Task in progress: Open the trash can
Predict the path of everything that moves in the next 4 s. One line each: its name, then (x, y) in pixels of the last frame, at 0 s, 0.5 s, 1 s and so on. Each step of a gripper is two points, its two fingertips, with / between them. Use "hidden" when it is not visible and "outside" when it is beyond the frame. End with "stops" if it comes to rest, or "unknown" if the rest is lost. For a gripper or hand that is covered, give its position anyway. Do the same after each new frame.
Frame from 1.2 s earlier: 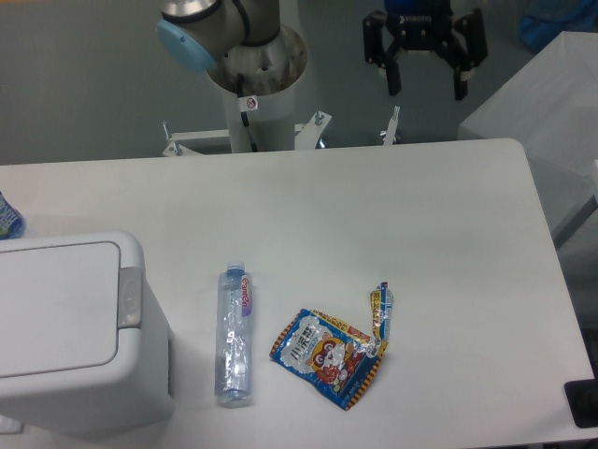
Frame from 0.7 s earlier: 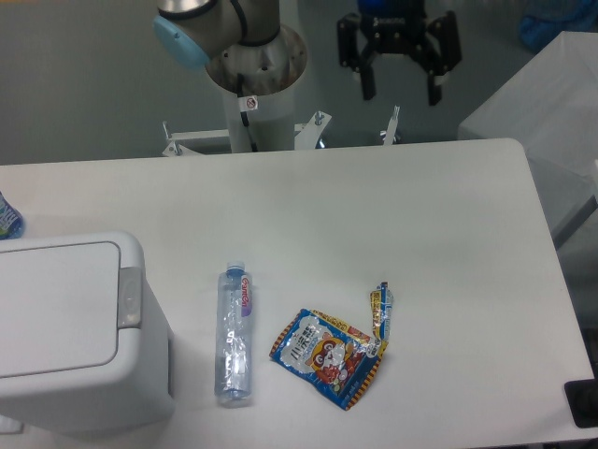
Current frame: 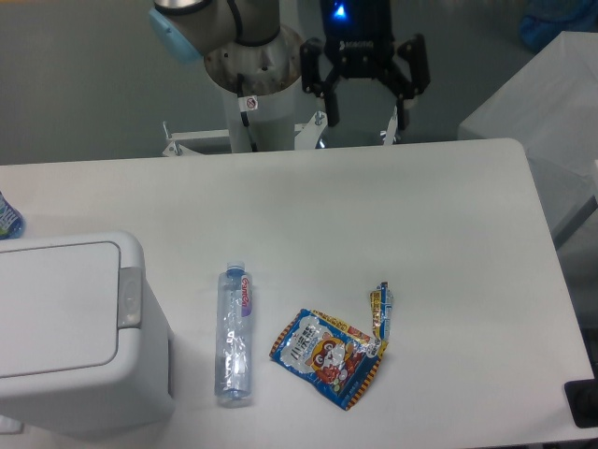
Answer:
gripper: (403, 126)/(338, 124) (367, 181)/(295, 186) (295, 246)/(223, 260) (239, 266)/(167, 283) (222, 275)/(151, 294) (216, 282)/(146, 301) (214, 285)/(144, 303) (212, 285)/(142, 304) (254, 271)/(175, 293)

